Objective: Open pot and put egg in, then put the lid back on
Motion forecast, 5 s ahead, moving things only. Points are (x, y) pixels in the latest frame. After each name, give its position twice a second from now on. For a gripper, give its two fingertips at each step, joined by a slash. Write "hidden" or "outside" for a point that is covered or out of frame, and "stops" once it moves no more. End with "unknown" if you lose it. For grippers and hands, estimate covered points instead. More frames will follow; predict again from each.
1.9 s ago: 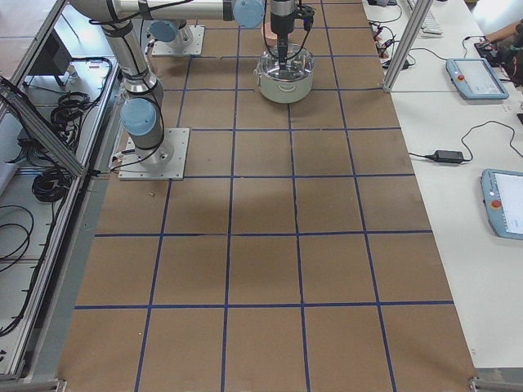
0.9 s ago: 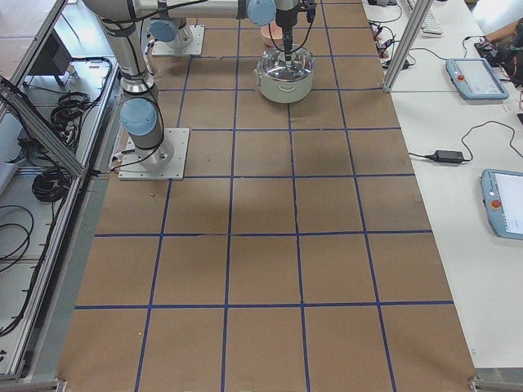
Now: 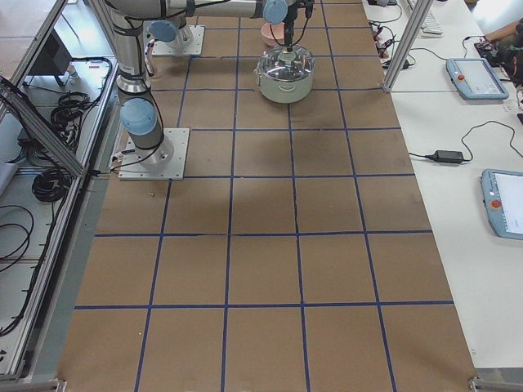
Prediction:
glass pot lid: (286, 62) (286, 62) (286, 62) (287, 61) (288, 60) (293, 58) (290, 67) (286, 76) stops
robot's left gripper: outside outside outside/(272, 8) (275, 14)/(276, 23) (276, 23)/(276, 33) (274, 28)/(274, 37) (273, 29)/(273, 38) (272, 30)/(272, 39) stops
robot's right gripper: (291, 37)/(290, 52) (290, 40)/(289, 54) (289, 44)/(287, 57) (287, 49)/(286, 60) (289, 50)/(289, 57) (294, 44)/(294, 52) (289, 57)/(289, 66) (286, 65)/(287, 73) stops

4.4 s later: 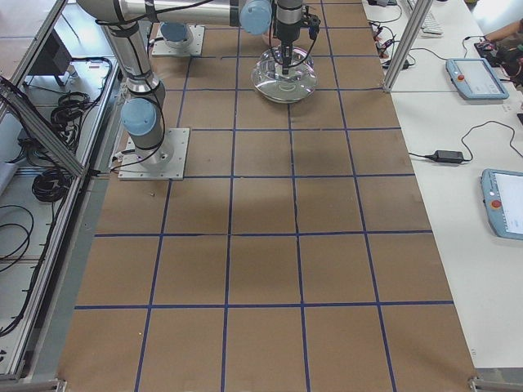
robot's left gripper: (274, 30)/(274, 40) (274, 32)/(274, 42) (274, 33)/(274, 43) (273, 36)/(273, 43) (273, 37)/(273, 42) (274, 37)/(273, 42) (277, 30)/(277, 35) (282, 20)/(283, 26) (286, 38)/(288, 44) (288, 65)/(289, 71) (285, 71)/(285, 77)

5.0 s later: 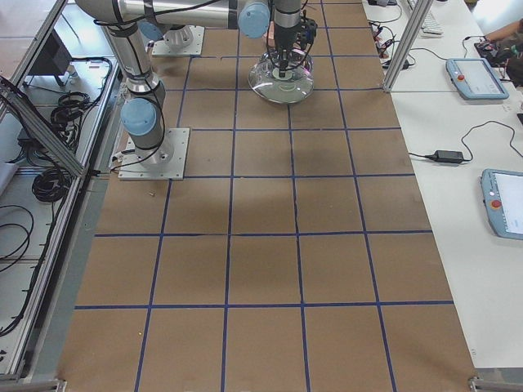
glass pot lid: (281, 81) (281, 80) (281, 79) (281, 77) (280, 75) (281, 67) (285, 54) stops
robot's left gripper: (285, 71)/(285, 77) (283, 72)/(284, 79) (283, 73)/(283, 80) (283, 70)/(284, 80) (283, 51)/(285, 63) (275, 17)/(276, 28) outside/(270, 2) outside stops
robot's right gripper: (282, 68)/(282, 76) (283, 64)/(283, 73) (282, 64)/(283, 73) (282, 65)/(282, 74) (281, 66)/(281, 74) (281, 57)/(280, 65) (287, 44)/(286, 52) stops

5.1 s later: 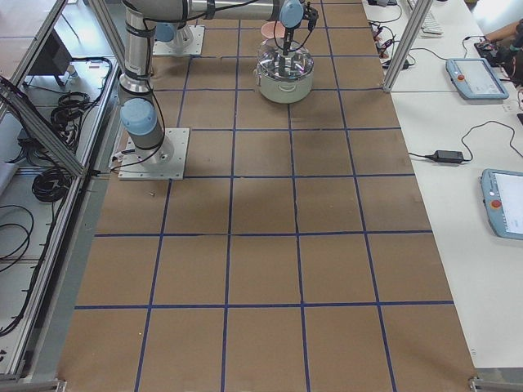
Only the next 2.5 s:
robot's right gripper: (287, 47)/(285, 55) (287, 47)/(286, 55) (287, 48)/(286, 55) (289, 48)/(287, 57) (294, 44)/(292, 55) (305, 43)/(303, 57)

